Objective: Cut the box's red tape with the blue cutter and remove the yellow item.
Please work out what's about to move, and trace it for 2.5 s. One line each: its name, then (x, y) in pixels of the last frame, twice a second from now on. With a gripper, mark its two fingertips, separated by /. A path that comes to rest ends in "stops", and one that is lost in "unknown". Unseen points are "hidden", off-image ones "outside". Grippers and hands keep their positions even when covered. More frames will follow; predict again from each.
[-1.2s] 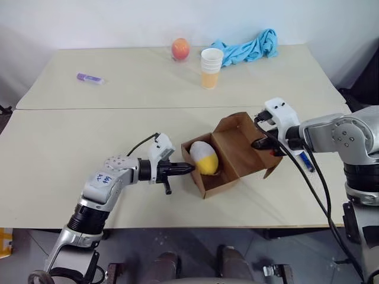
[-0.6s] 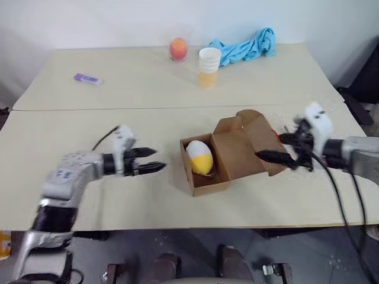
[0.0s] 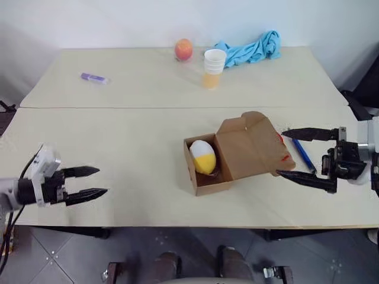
yellow and white plush item: (203, 157) (198, 157) (199, 157) (210, 148) (123, 119) (82, 143)
left gripper: (100, 170)/(109, 189) (203, 141)/(200, 167) (207, 148)/(204, 167) (214, 138)/(216, 148) (120, 113)/(123, 118) (80, 135)/(85, 140)
right gripper: (281, 133)/(275, 171) (290, 141)/(281, 182) (287, 136)/(272, 177) (291, 130)/(273, 170) (259, 120)/(243, 158) (235, 125)/(224, 163)

